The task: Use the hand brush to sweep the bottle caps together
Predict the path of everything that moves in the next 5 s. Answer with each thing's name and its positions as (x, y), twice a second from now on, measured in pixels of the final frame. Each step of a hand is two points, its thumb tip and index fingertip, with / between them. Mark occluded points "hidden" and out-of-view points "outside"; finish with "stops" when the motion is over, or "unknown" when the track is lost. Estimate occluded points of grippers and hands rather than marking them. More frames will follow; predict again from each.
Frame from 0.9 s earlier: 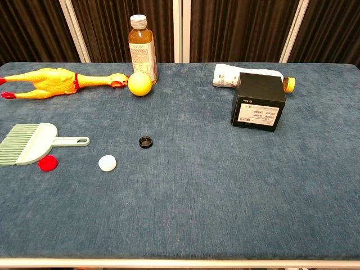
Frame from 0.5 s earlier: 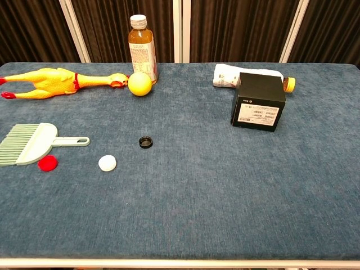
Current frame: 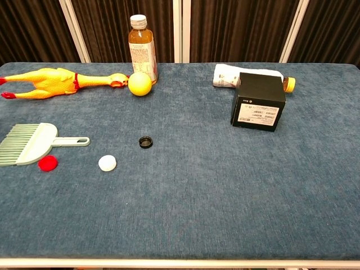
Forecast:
pale green hand brush: (34, 143) (34, 143) (34, 143) (34, 143) (34, 143) (35, 143) (37, 142) (26, 125) (18, 127) (25, 146) (63, 146)
five-fingered robot hand: outside (24, 111)/(43, 78) (48, 136)/(62, 111) (59, 148)/(71, 126) (62, 147)/(74, 129) (62, 147)/(73, 134) (63, 146)/(73, 130) (53, 120)/(56, 104) (39, 117)/(40, 101) (45, 132)/(45, 116) (84, 133)/(83, 117)

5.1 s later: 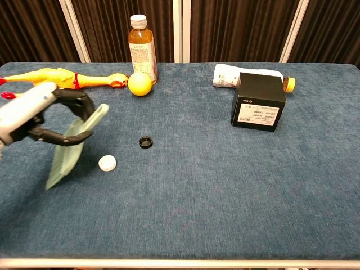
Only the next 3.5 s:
pale green hand brush: (71, 146) (112, 142) (110, 136) (120, 142) (146, 121) (136, 107) (46, 121) (39, 142)
red bottle cap: hidden hidden (115, 154) hidden hidden (146, 141) stops
white bottle cap: (107, 163) (114, 165) (116, 167) (118, 166) (145, 156) (151, 154) stops
black bottle cap: (146, 142) (146, 142) (146, 142) (146, 142) (152, 140) (159, 137) stops
five-fingered robot hand: (92, 133)/(91, 117) (132, 127)/(131, 111) (129, 114)/(126, 99) (141, 121)/(137, 107) (166, 100)/(163, 87) (154, 90)/(150, 73) (76, 119)/(83, 103) (67, 144)/(93, 105)

